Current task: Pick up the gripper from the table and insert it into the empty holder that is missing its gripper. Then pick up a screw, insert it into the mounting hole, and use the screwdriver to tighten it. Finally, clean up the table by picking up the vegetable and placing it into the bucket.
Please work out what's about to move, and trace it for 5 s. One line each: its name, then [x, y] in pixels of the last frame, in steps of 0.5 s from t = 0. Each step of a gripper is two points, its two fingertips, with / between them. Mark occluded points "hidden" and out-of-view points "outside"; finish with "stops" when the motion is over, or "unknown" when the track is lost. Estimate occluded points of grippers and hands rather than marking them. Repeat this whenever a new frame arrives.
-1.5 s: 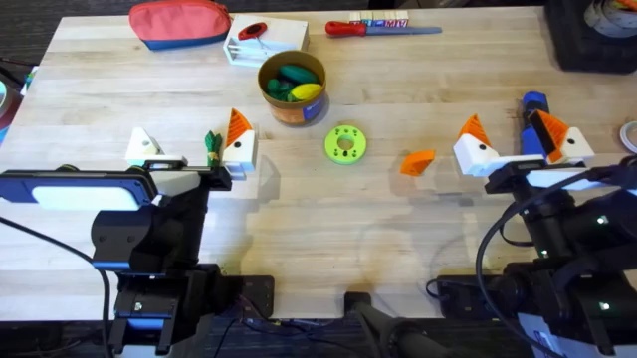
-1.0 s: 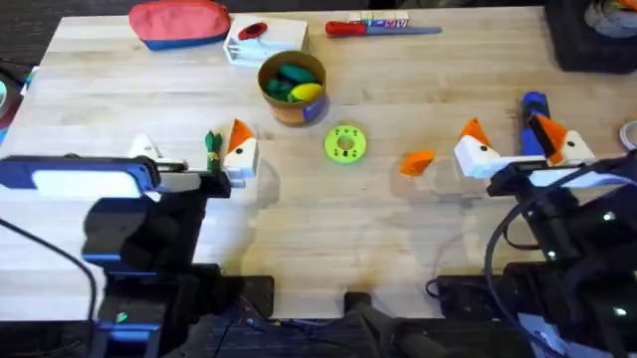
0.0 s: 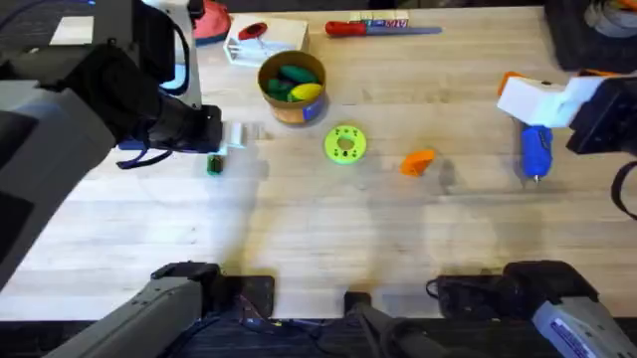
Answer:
left gripper: [159, 134]/[237, 132] [170, 96]/[274, 127] [180, 57]/[310, 122] [230, 82]/[340, 150] [268, 111]/[356, 175] [271, 125]/[353, 183] [273, 137]/[350, 189] [274, 140]/[349, 186] stops
right gripper: [508, 73]/[580, 72] [508, 73]/[580, 72] [508, 73]/[580, 72] [508, 73]/[580, 72] [508, 73]/[580, 72] [508, 73]/[580, 72] [508, 73]/[580, 72] [494, 87]/[563, 81] [433, 151]/[480, 124] [408, 177]/[429, 146] [419, 162]/[429, 148]

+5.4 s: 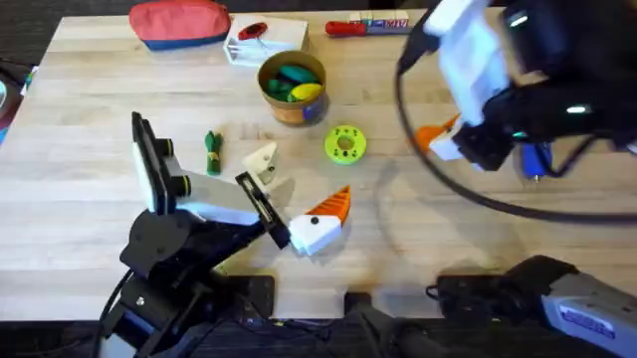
orange gripper finger: [431, 137] [360, 133] [315, 158] [300, 165] [295, 163] [290, 160] [288, 160] [292, 163] stops
left gripper: [275, 142]/[349, 184] [275, 142]/[349, 184] [275, 142]/[349, 184] [275, 142]/[349, 184] [275, 142]/[349, 184] [275, 141]/[349, 185] [283, 144]/[350, 188] [304, 151]/[353, 196] [324, 158]/[356, 204] stops
right gripper: [429, 143]/[435, 132] [365, 133]/[366, 137] [320, 149]/[326, 163] [307, 157]/[315, 171] [298, 153]/[306, 168] [289, 148]/[298, 164] [283, 146]/[295, 164] [283, 146]/[298, 169] [282, 147]/[302, 174] [301, 148]/[320, 161] [320, 150]/[339, 148]

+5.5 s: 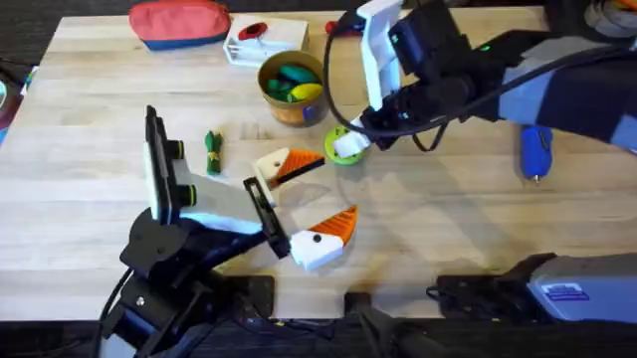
right gripper: [339, 151]/[357, 135] [340, 160]/[351, 148] [341, 158]/[347, 150] [341, 156]/[346, 152] [355, 123]/[359, 119] [332, 96]/[335, 92] [286, 134]/[289, 130] [272, 156]/[276, 152] stops

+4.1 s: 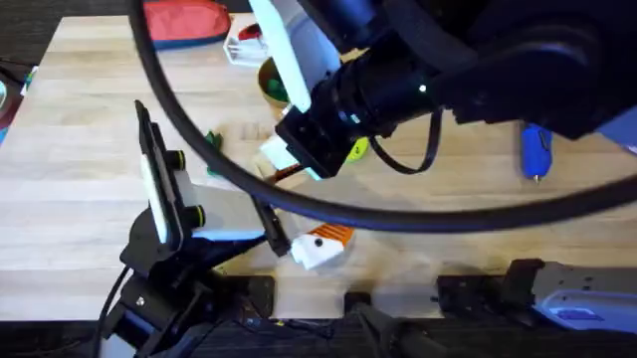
orange gripper finger: [295, 164] [295, 164] [295, 164] [295, 164] [295, 164] [295, 164] [295, 164] [295, 164] [295, 164] [302, 173] [310, 181]
small black screw: hidden hidden hidden hidden hidden hidden hidden hidden [276, 160] [282, 171] [287, 182]
left gripper: [323, 157]/[357, 207] [323, 157]/[357, 207] [323, 157]/[357, 207] [323, 157]/[357, 207] [323, 157]/[357, 207] [323, 157]/[357, 207] [323, 157]/[357, 207] [323, 157]/[357, 207] [323, 157]/[357, 207] [330, 166]/[350, 196] [337, 175]/[343, 185]
right gripper: [273, 157]/[277, 153] [273, 159]/[277, 155] [273, 160]/[277, 156] [273, 160]/[277, 156] [273, 160]/[278, 156] [272, 162]/[278, 156] [270, 163]/[279, 155] [272, 160]/[283, 148] [277, 154]/[290, 136] [360, 162]/[394, 132] [443, 171]/[498, 128]

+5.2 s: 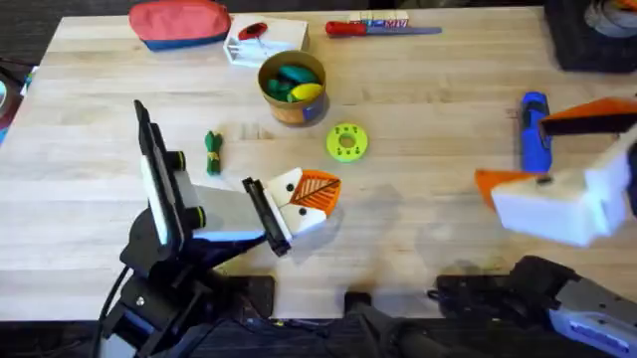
blue electric screwdriver: [535, 136] [535, 136] [535, 136] [535, 136] [534, 137] [532, 138] [549, 113] [581, 78] [509, 71] [402, 76] [315, 80]
right gripper: [476, 174]/[539, 126] [516, 131]/[566, 110] [526, 114]/[573, 106] [517, 115]/[565, 110] [513, 116]/[552, 112] [511, 116]/[538, 112] [537, 82]/[563, 82] [577, 36]/[605, 39] [506, 33]/[537, 22] [389, 49]/[424, 20] [294, 62]/[332, 18]

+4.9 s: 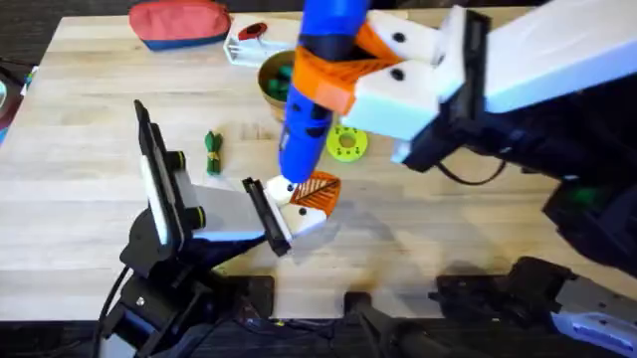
blue electric screwdriver: [316, 80] [311, 83] [307, 87] [303, 91] [300, 95] [302, 90] [303, 93] [304, 82] [338, 49] [390, 30] hidden
right gripper: [296, 62]/[333, 18] [290, 64]/[328, 20] [284, 66]/[322, 23] [278, 69]/[317, 25] [274, 76]/[313, 32] [276, 70]/[316, 25] [277, 72]/[317, 28] [281, 53]/[323, 18] [322, 14]/[359, 0] [392, 26]/[416, 12] [416, 83]/[431, 47]

